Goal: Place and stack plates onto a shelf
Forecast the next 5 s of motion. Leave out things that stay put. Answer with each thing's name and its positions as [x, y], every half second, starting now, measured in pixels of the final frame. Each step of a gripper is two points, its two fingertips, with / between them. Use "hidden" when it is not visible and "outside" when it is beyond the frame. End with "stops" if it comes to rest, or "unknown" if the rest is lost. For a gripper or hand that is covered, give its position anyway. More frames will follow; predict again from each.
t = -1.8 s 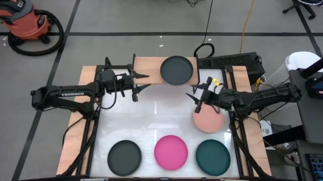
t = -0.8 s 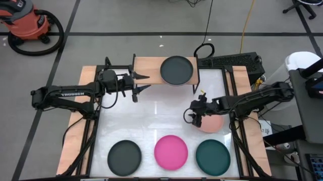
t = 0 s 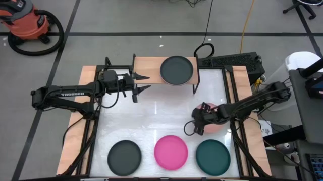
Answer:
light pink plate: [208, 118] [208, 117] [208, 117] [208, 116] [203, 115] [198, 113] [184, 100] [167, 84] [150, 67] stops
robot's left gripper: [150, 78]/[151, 86] [150, 78]/[151, 86] [150, 79]/[151, 86] [150, 79]/[151, 86] [150, 79]/[151, 86] [150, 79]/[151, 86] [148, 76]/[149, 83] [137, 70]/[140, 77] [131, 67]/[135, 73] [124, 66]/[128, 72] [124, 65]/[128, 72]
robot's right gripper: [193, 122]/[195, 117] [198, 122]/[200, 117] [197, 127]/[199, 123] [198, 127]/[200, 123] [198, 126]/[199, 124] [197, 125]/[197, 125] [189, 121]/[189, 121] [172, 97]/[172, 97] [152, 83]/[152, 83] stops

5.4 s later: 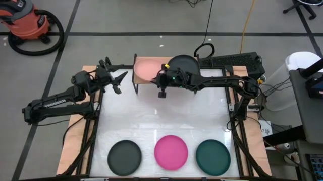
magenta plate: [171, 152] [171, 152] [171, 152] [171, 152] [171, 152] [171, 152] [171, 152] [171, 152] [172, 149] [173, 139] [166, 104]
robot's left gripper: [124, 65]/[128, 72] [124, 65]/[128, 72] [130, 73]/[133, 80] [145, 88]/[146, 96] [156, 101]/[155, 109] [152, 118]/[149, 125] [155, 134]/[152, 140] [157, 143]/[152, 146] [158, 145]/[153, 146] [158, 141]/[157, 142] [156, 118]/[156, 118]
robot's right gripper: [151, 81]/[152, 79] [151, 81]/[152, 77] [164, 98]/[164, 94] [180, 106]/[180, 101] [185, 104]/[185, 100] [185, 104]/[185, 100] [185, 104]/[186, 100] [186, 107]/[186, 103] [186, 107]/[186, 103] [186, 107]/[186, 103] [194, 111]/[194, 106]

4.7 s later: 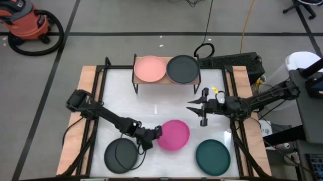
magenta plate: [173, 135] [162, 83] [152, 65] stops
dark teal plate: [213, 157] [213, 157] [213, 157] [213, 157] [213, 157] [213, 157] [213, 157] [213, 157] [212, 157] [207, 154] [195, 146]
robot's left gripper: [159, 137]/[159, 138] [152, 96]/[152, 96] [141, 78]/[141, 78] [144, 74]/[143, 77] [144, 74]/[143, 79] [135, 75]/[136, 81] [138, 87]/[138, 92] stops
robot's right gripper: [187, 107]/[187, 103] [194, 113]/[194, 108] [192, 112]/[192, 108] [191, 113]/[191, 109] [190, 113]/[190, 109] [187, 117]/[187, 113] [196, 134]/[197, 131] [202, 143]/[202, 140] [204, 143]/[204, 140] [204, 141]/[204, 141] [201, 137]/[201, 137]

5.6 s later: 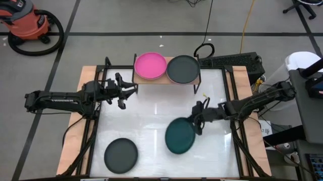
dark teal plate: [180, 136] [170, 115] [166, 86] [159, 68] [154, 58] [152, 62] [150, 64] stops
robot's left gripper: [137, 85]/[138, 89] [133, 81]/[134, 86] [129, 74]/[131, 78] [128, 71]/[130, 75] [128, 72]/[130, 75] [128, 72]/[130, 75] [129, 72]/[131, 76] [132, 78]/[133, 82] [133, 81]/[135, 85] [139, 89]/[139, 94] [135, 104]/[135, 108]
robot's right gripper: [186, 120]/[186, 120] [177, 100]/[177, 100] [178, 76]/[178, 76] [175, 59]/[175, 59] [168, 52]/[168, 52] [166, 56]/[166, 56] [162, 60]/[166, 56] [175, 98]/[176, 91] [188, 109]/[188, 103] stops

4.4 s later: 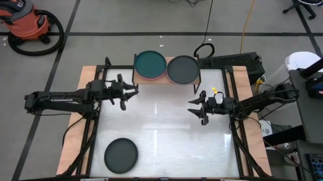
dark gray plate: [121, 156] [121, 156] [121, 156] [121, 156] [121, 156] [121, 156] [121, 156] [121, 156] [121, 156] [121, 155] [124, 149]
robot's left gripper: [139, 87]/[139, 91] [135, 99]/[135, 103] [131, 120]/[130, 124] [132, 123]/[131, 127] [137, 122]/[136, 128] [137, 121]/[136, 129] [135, 126]/[133, 133] [127, 130]/[125, 137] [126, 133]/[124, 140] [126, 137]/[124, 144] [126, 140]/[125, 141]

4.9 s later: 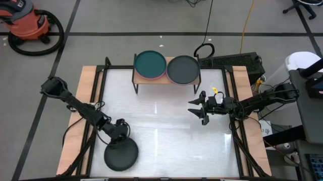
dark gray plate: [121, 154] [136, 130] [148, 101] [150, 61] [150, 61] [149, 62] stops
robot's left gripper: [126, 138]/[125, 141] [135, 133]/[135, 133] [145, 85]/[145, 86] [140, 49]/[140, 49] [139, 52]/[139, 52] [138, 52]/[139, 52] [139, 51]/[141, 53] [135, 44]/[139, 48] [123, 43]/[127, 49] [127, 66]/[128, 69] [118, 81]/[118, 84]
robot's right gripper: [188, 109]/[187, 103] [188, 109]/[188, 102] [188, 109]/[187, 102] [188, 107]/[188, 100] [188, 106]/[188, 100] [188, 107]/[188, 100] [188, 107]/[188, 100] [187, 107]/[187, 101] [192, 108]/[191, 101] [195, 104]/[195, 97] [202, 99]/[202, 94]

